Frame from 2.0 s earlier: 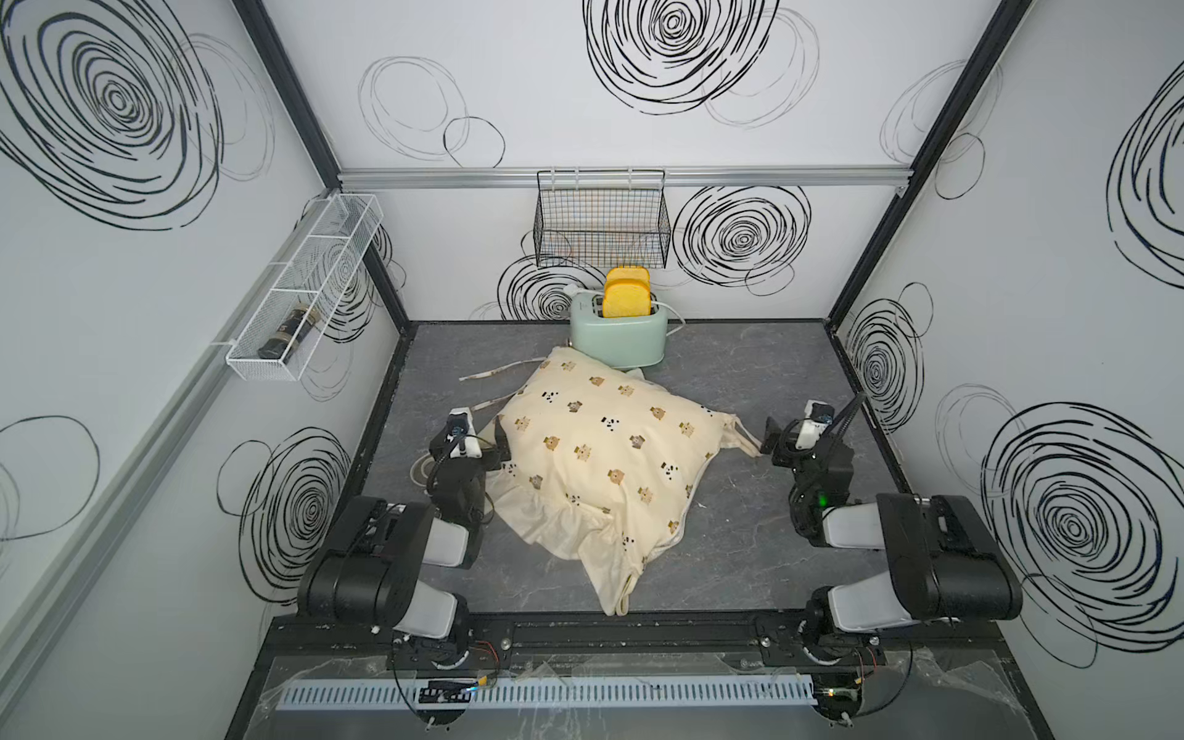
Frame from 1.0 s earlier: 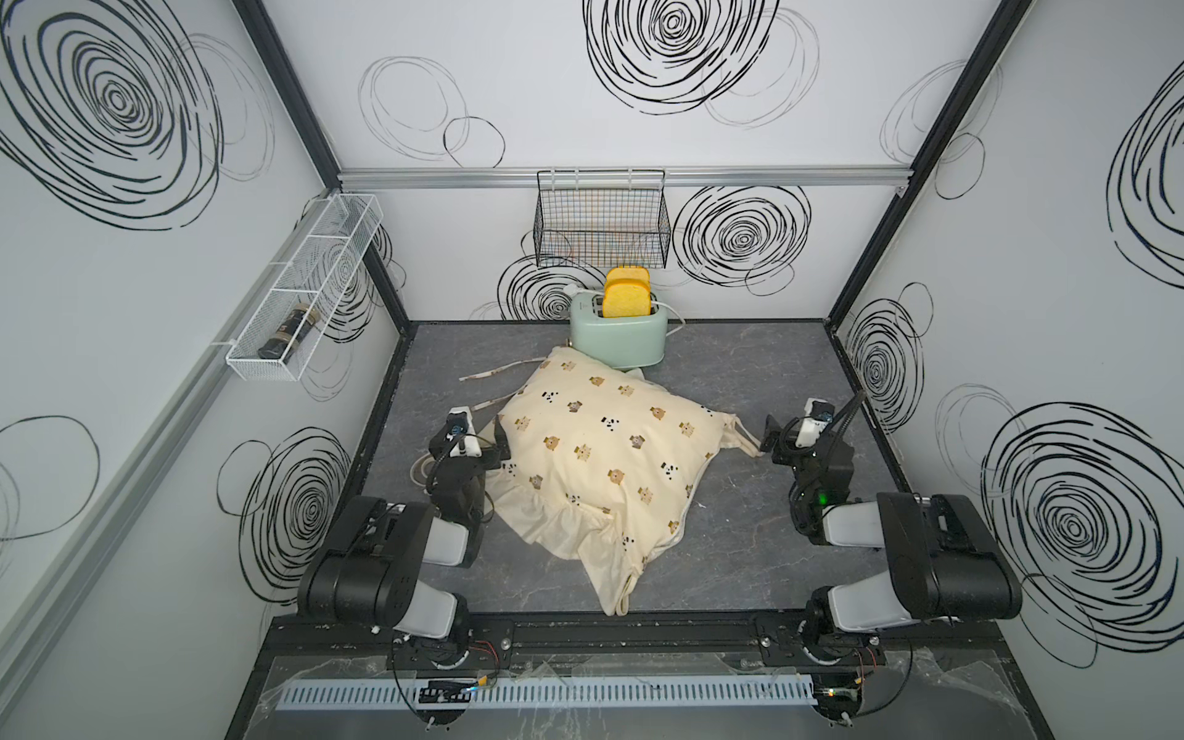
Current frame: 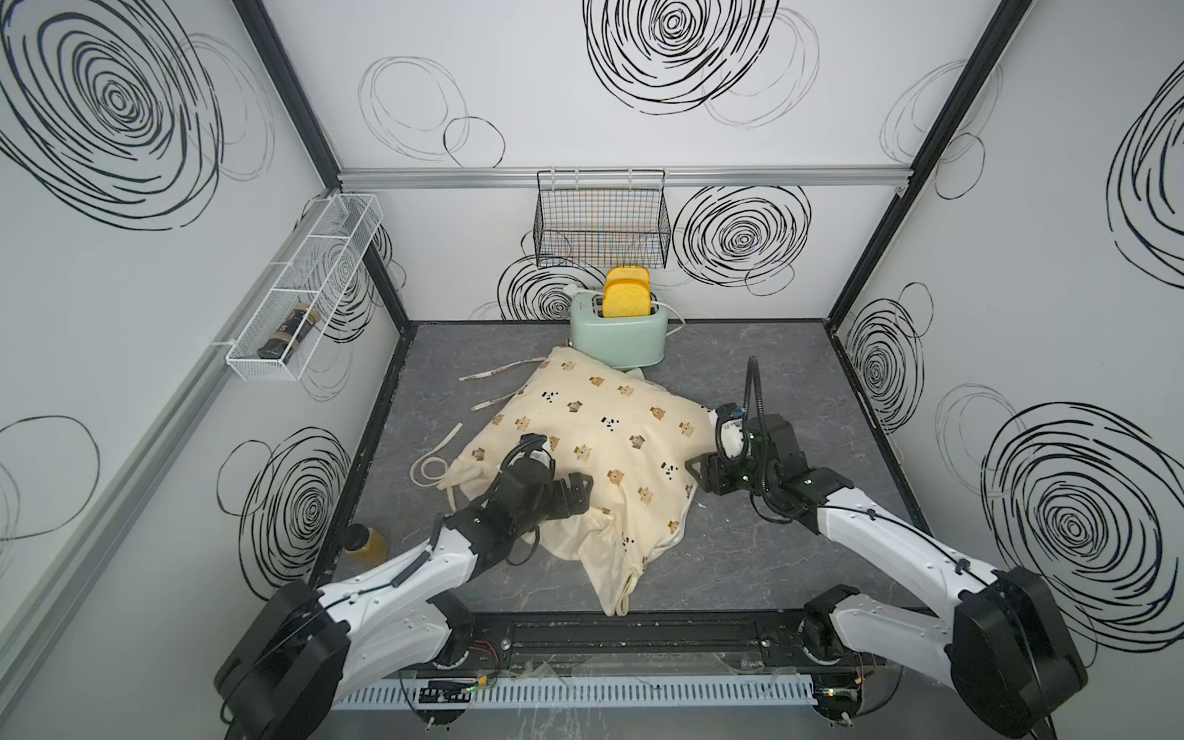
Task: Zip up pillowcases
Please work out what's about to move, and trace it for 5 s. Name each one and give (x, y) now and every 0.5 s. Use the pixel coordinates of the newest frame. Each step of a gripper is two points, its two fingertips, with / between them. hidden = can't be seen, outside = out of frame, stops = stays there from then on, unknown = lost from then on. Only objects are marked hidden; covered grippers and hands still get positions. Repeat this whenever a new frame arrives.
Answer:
cream animal-print pillow: (598, 461) (592, 440) (579, 427) stops
robot's left gripper: (552, 485)/(591, 480) (563, 462)/(596, 450) (573, 486)/(605, 475) (608, 532)/(635, 510) (627, 516)/(633, 509) (629, 507)/(630, 506) (631, 509)/(631, 508) (633, 507)/(633, 506) stops
robot's right gripper: (687, 464)/(710, 459) (674, 466)/(697, 465) (668, 439)/(691, 439) (675, 452)/(699, 451) (688, 480)/(711, 480) (671, 533)/(680, 536) (660, 521)/(664, 524) (656, 518)/(661, 521) (655, 511)/(658, 514) stops

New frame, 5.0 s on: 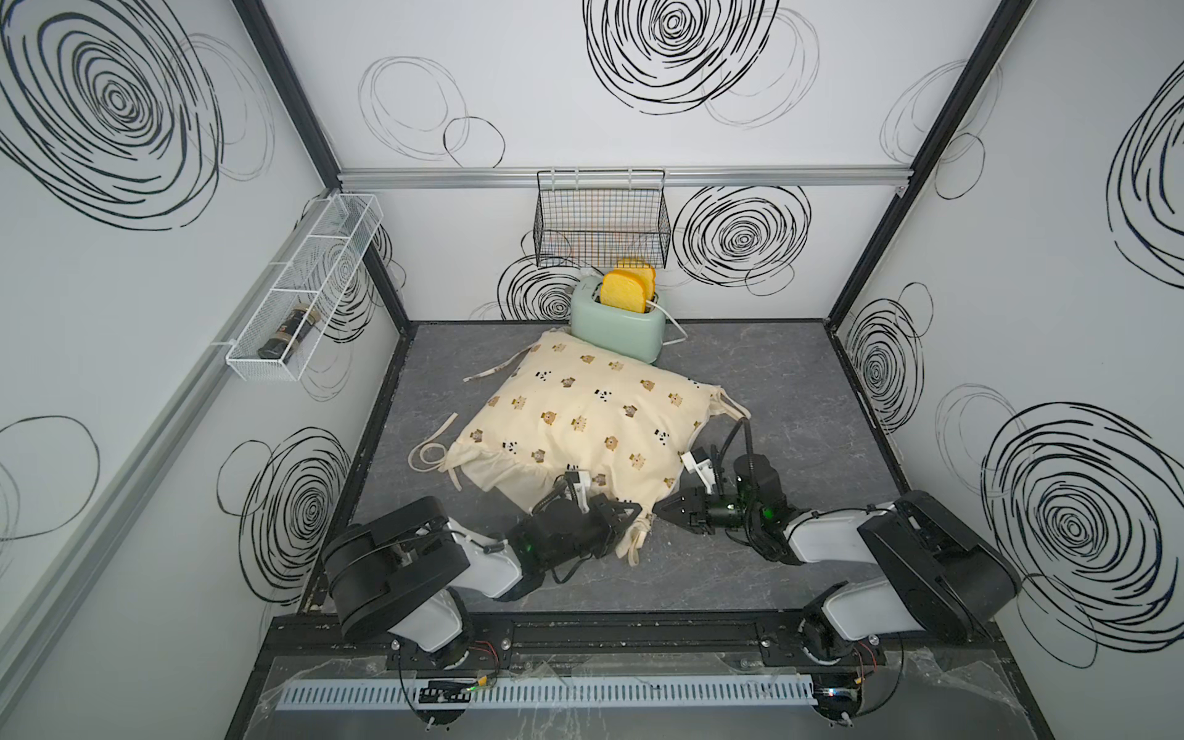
robot's left gripper: (641, 511)/(642, 510) (641, 511)/(642, 510) (641, 512)/(641, 511) (630, 524)/(630, 522) (631, 521)/(632, 520) (634, 521)/(635, 520) (634, 521)/(635, 520) (631, 524)/(632, 523) (622, 528)/(625, 519) (617, 554)/(630, 524) (617, 547)/(630, 519)

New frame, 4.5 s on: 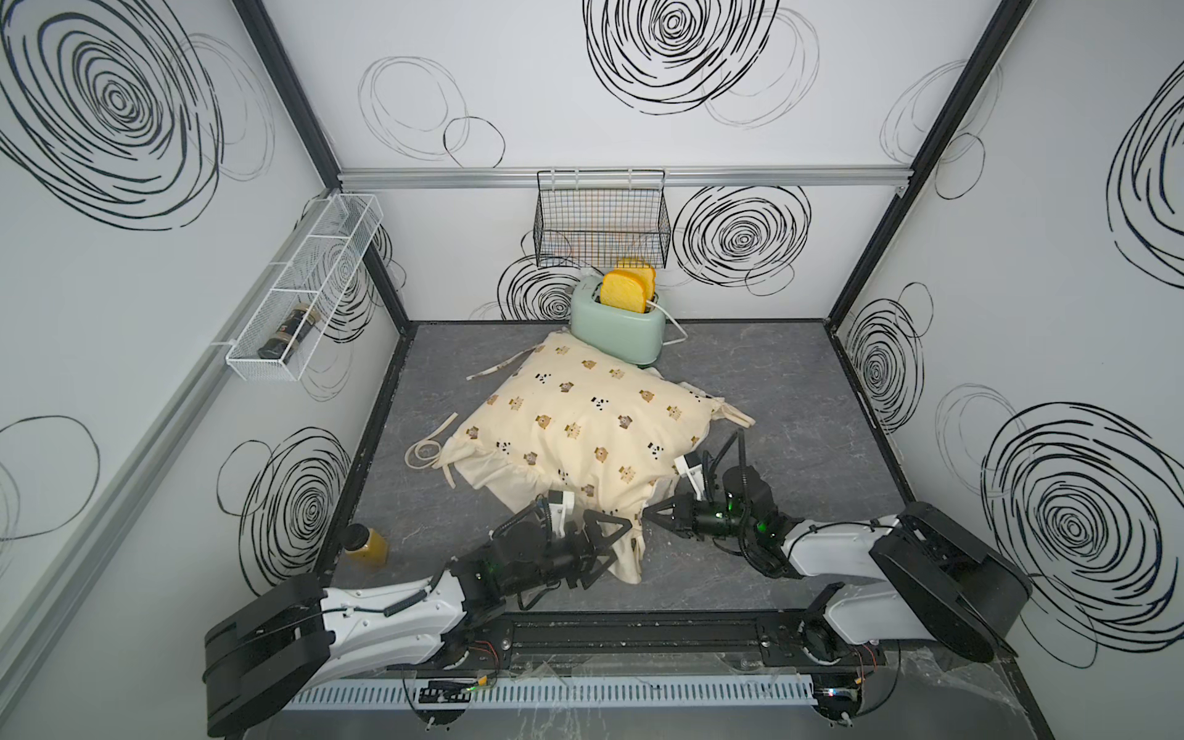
robot's left gripper: (617, 554)/(630, 524) (617, 547)/(630, 519) (619, 527)/(626, 510) (617, 517)/(618, 516) (604, 515)/(605, 514) (594, 518)/(603, 507) (591, 513)/(622, 517) (587, 518)/(632, 531) (601, 524)/(636, 536) (614, 522)/(617, 523) (601, 525)/(604, 525)

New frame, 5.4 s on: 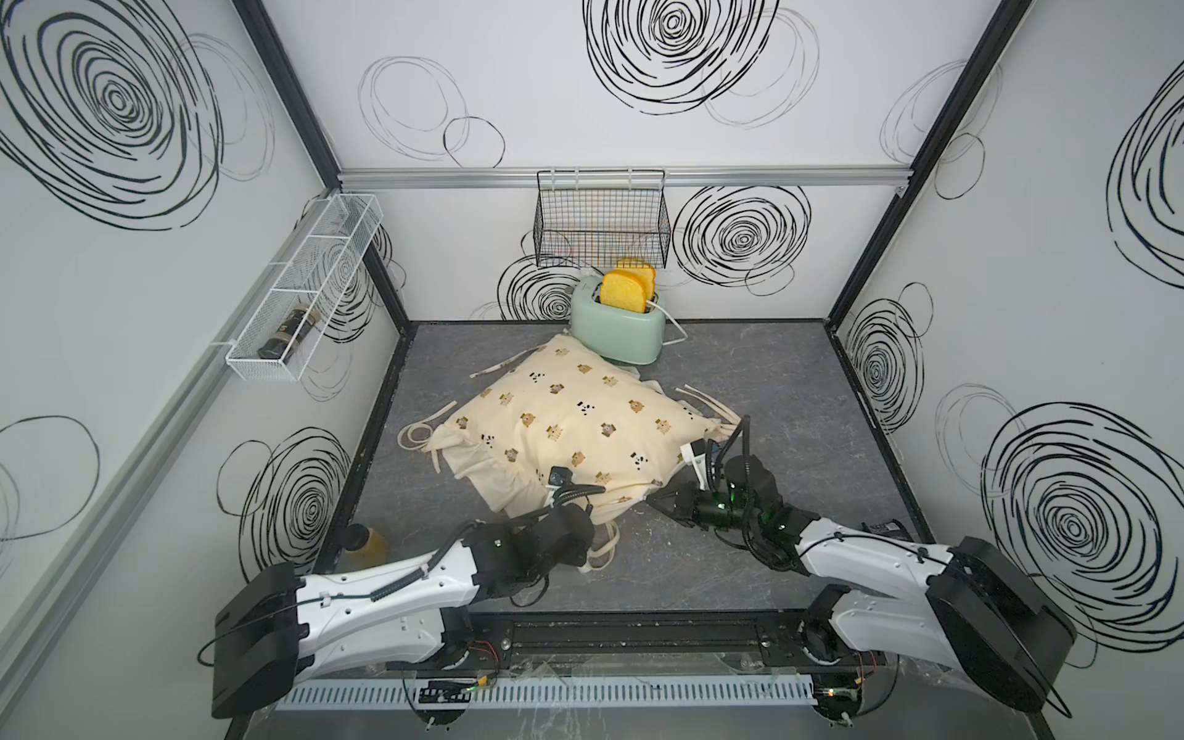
cream animal-print pillow: (566, 431) (564, 429) (564, 427) (564, 425) (567, 428) (586, 442) (595, 450) stops
robot's left gripper: (575, 523)/(578, 523) (561, 517)/(564, 517) (560, 517)/(563, 517) (563, 517)/(565, 517) (583, 521)/(586, 521) (664, 499)/(709, 516) (536, 422)/(583, 421) (452, 425)/(498, 411) (433, 419)/(479, 406) (453, 419)/(499, 414) (452, 416)/(498, 410)
robot's right gripper: (648, 498)/(649, 499) (685, 470)/(685, 470) (711, 442)/(712, 442) (716, 430)/(717, 430) (717, 422)/(735, 430) (756, 419)/(797, 427) (768, 427)/(812, 436) (766, 415)/(810, 421) stops

